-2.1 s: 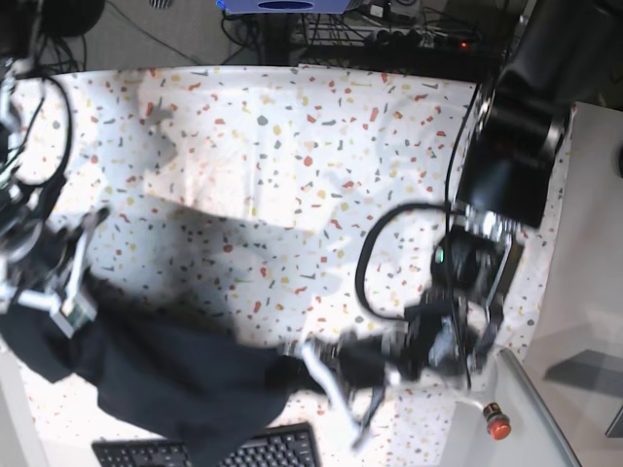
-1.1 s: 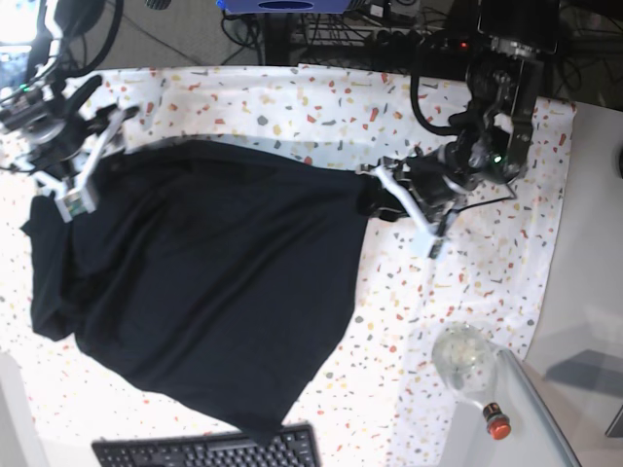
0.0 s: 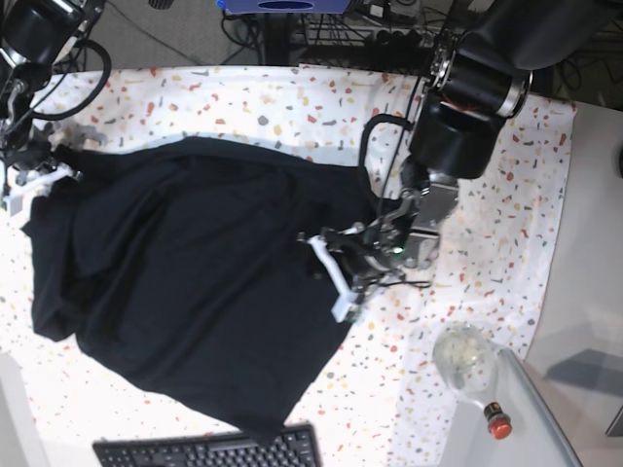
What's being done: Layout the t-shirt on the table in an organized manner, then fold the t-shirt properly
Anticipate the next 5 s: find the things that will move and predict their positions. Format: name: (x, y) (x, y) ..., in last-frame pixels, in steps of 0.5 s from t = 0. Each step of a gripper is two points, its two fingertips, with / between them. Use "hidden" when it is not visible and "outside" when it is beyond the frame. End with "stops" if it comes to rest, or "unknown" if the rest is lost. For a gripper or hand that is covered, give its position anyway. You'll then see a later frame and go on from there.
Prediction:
black t-shirt: (201, 265) (203, 243) (208, 230) (212, 227) (241, 226) (278, 230) (302, 239) stops
robot's left gripper: (338, 275)/(317, 268) (397, 230)/(376, 223) (402, 267)/(379, 259) (377, 216)/(355, 209) (429, 210)/(408, 205) (465, 207)/(444, 203) (500, 195)/(479, 194) (504, 222)/(481, 220) (506, 208)/(484, 205) (502, 208)/(480, 206) (491, 171)/(468, 168)
robot's right gripper: (67, 182)/(60, 178) (37, 130)/(37, 130) (29, 127)/(11, 122) (27, 254)/(3, 246) (75, 251)/(50, 246) (108, 276)/(107, 276) (92, 321)/(66, 317) (88, 279)/(59, 272) (110, 264)/(82, 257) (110, 244)/(79, 238) (119, 186)/(88, 181)

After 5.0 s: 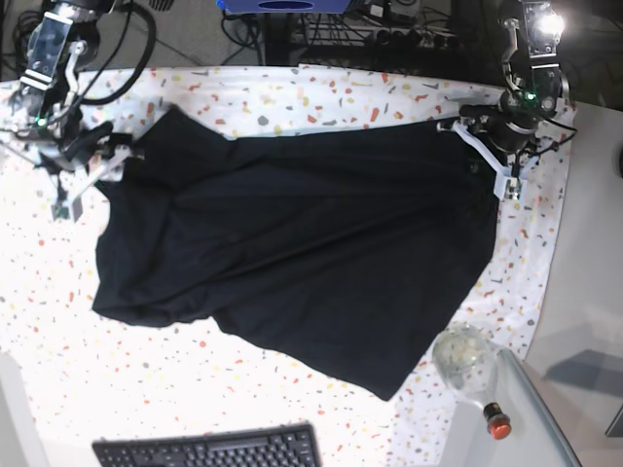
black t-shirt: (302, 239) (300, 234) (298, 228) (297, 224) (297, 224) (297, 224) (297, 224) (297, 223) (294, 220) (278, 242) (238, 305)
robot's left gripper: (491, 171)/(468, 168) (491, 170)/(469, 167) (486, 189)/(463, 185) (510, 167)/(471, 167) (516, 145)/(486, 149) (530, 149)/(502, 157) (507, 160)/(482, 168) (491, 161)/(490, 162) (492, 148)/(491, 149) (501, 177)/(500, 177) (415, 390)/(413, 390)
robot's right gripper: (119, 186)/(88, 181) (130, 165)/(112, 159) (97, 154)/(96, 153) (104, 149)/(103, 148) (117, 152)/(93, 144) (117, 153)/(93, 145) (118, 153)/(94, 144) (131, 127)/(104, 112) (148, 126)/(128, 117) (90, 163)/(89, 163) (8, 404)/(7, 403)

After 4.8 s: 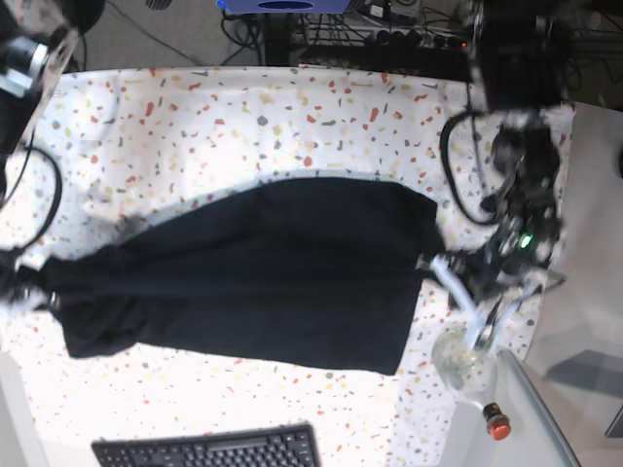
black t-shirt: (258, 280) (208, 341) (217, 286) (230, 239) (233, 234) (236, 233) (240, 232) (234, 229) (229, 225) stops
robot's left gripper: (455, 293)/(453, 293) outside (432, 229)/(430, 228) (438, 151)/(436, 151) (444, 148)/(442, 147) (443, 145)/(442, 144) (468, 143)/(467, 143) (464, 143)/(462, 142) (462, 130)/(460, 130) stops
robot's right gripper: (39, 298)/(38, 297) outside (8, 205)/(7, 205) (51, 116)/(50, 115) (66, 152)/(44, 144) (50, 216)/(27, 210) (54, 196)/(43, 193) (22, 162)/(22, 162) outside (2, 166)/(1, 166) (9, 147)/(2, 135)

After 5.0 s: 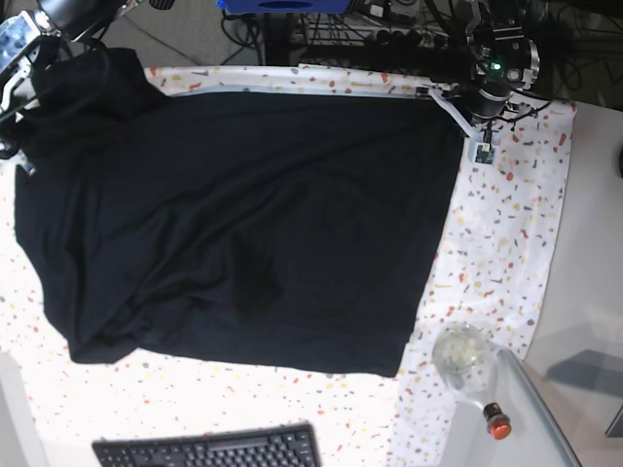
black t-shirt: (226, 221) (226, 221) (226, 221) (226, 221) (223, 223) (222, 219) (221, 226) (222, 233) (229, 236) (230, 239) (231, 255)
robot's left gripper: (463, 131)/(461, 130) (464, 131)/(462, 130) (464, 130)/(463, 130) (464, 130)/(462, 130) (458, 123)/(456, 123) (514, 176)/(480, 176) (401, 246)/(401, 246) (417, 285)/(416, 285) (434, 312)/(433, 312) (436, 225)/(436, 225) (447, 200)/(447, 200)
robot's right gripper: (9, 147)/(2, 135) (37, 199)/(13, 187) (62, 222)/(32, 213) (39, 217)/(39, 217) (11, 207)/(11, 207) (11, 207)/(11, 207) (11, 208)/(11, 208) (34, 256)/(34, 256) (16, 308)/(16, 308) (37, 211)/(37, 211) (65, 189)/(65, 189)

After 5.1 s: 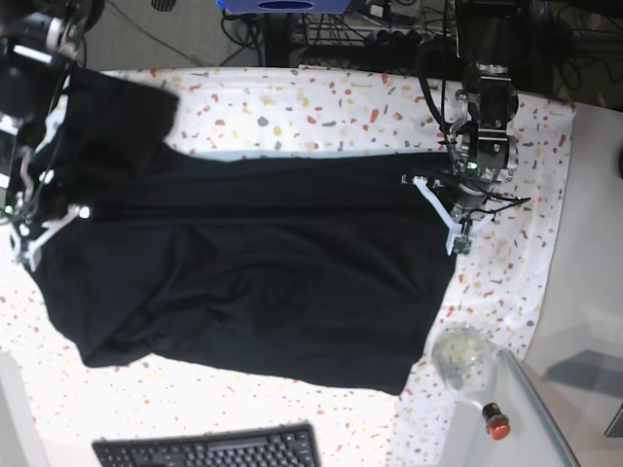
black t-shirt: (232, 258) (230, 260) (228, 263) (226, 265) (226, 265) (226, 265) (226, 265) (226, 265) (226, 265) (234, 243) (241, 232)
robot's left gripper: (445, 207)/(445, 206) (436, 239)/(435, 239) (480, 213)/(479, 213) (512, 132)/(485, 140) (481, 158)/(450, 165) (468, 174)/(441, 184) (452, 168)/(451, 168) (453, 166)/(451, 166) (453, 165)/(452, 166) (467, 135)/(466, 135) (482, 121)/(481, 121)
robot's right gripper: (60, 206)/(60, 206) (48, 243)/(48, 243) (31, 258)/(31, 258) (78, 236)/(55, 234) (93, 222)/(42, 217) (42, 198)/(5, 174) (59, 158)/(28, 135) (66, 168)/(42, 151) (69, 171)/(51, 161) (55, 146)/(54, 146) (52, 126)/(51, 126)

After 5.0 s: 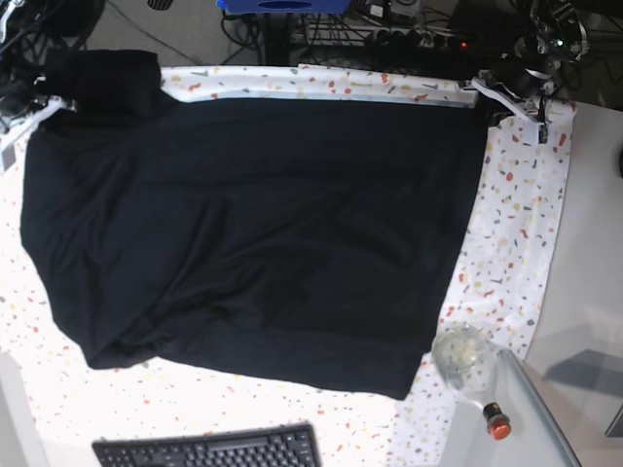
black t-shirt: (241, 232) (241, 238) (242, 247) (242, 261) (243, 275) (243, 280) stops
robot's left gripper: (482, 121)/(481, 121) (490, 134)/(488, 134) (479, 203)/(478, 203) (466, 233)/(464, 234) (451, 252)/(450, 252) (446, 261)/(445, 262) (490, 250)/(438, 263) (493, 185)/(459, 211) (459, 207)/(440, 220) (450, 206)/(448, 207) (451, 204)/(449, 205)
robot's right gripper: (52, 126)/(51, 126) (56, 128)/(55, 128) (54, 213)/(53, 213) (66, 269)/(65, 269) (83, 283)/(82, 282) (84, 285)/(83, 285) (57, 281)/(29, 274) (59, 223)/(30, 216) (28, 216)/(6, 200) (65, 191)/(44, 176) (131, 187)/(103, 176)

